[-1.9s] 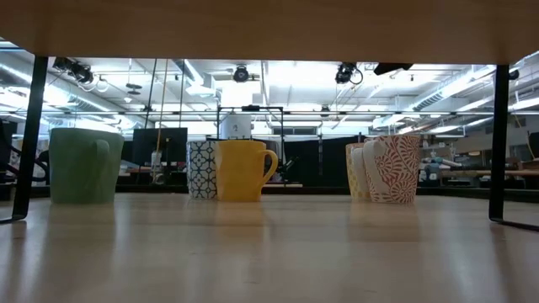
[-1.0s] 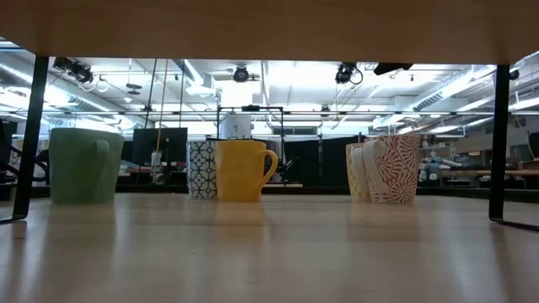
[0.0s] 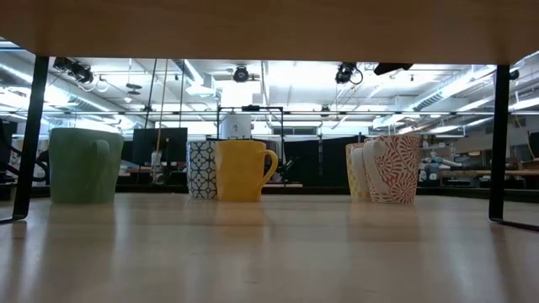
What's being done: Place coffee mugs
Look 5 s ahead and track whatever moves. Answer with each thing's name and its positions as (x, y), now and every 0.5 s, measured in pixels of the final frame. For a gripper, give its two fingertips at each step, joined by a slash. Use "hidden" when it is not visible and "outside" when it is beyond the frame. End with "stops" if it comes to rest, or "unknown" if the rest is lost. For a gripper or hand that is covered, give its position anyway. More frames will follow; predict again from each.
black robot gripper: outside outside outside outside (109, 125)/(114, 124) (108, 126)/(113, 124) (107, 127)/(112, 125) (105, 129)/(111, 126) (102, 127)/(108, 126) (95, 133)/(101, 133) (83, 151)/(89, 151)

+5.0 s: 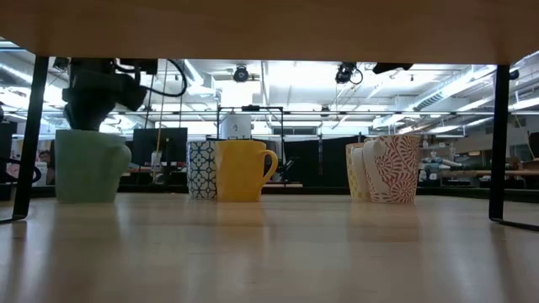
green mug: (90, 166) (92, 166) (96, 166) (127, 135) hidden hidden hidden hidden hidden hidden hidden
black robot gripper: (83, 151)/(89, 151) (83, 151)/(88, 151) (87, 151)/(92, 151) (112, 120)/(117, 119) outside outside outside outside outside outside outside

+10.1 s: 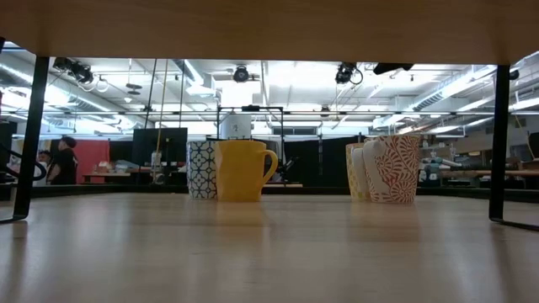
black robot gripper: outside outside outside outside outside outside outside (188, 133)/(195, 129) (180, 129)/(187, 125) (172, 126)/(179, 122) (153, 129)/(161, 125)

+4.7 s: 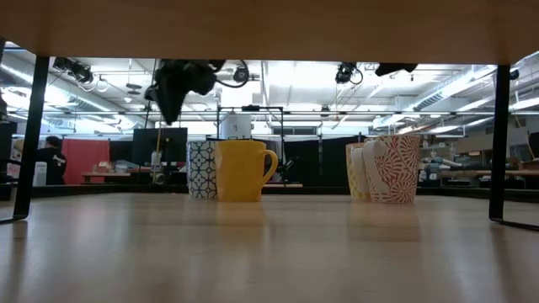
black and white lattice mug: (210, 170) (210, 170) (210, 170) (210, 170) (210, 170) (206, 169) (202, 167) (195, 154) (183, 114) hidden hidden
black robot gripper: (168, 125)/(175, 120) (164, 130)/(173, 126) (177, 130)/(188, 127) (179, 137)/(192, 133) (180, 154)/(197, 149) (182, 156)/(191, 153) (178, 155)/(184, 153) (169, 142)/(175, 140) (155, 105)/(160, 103) outside outside

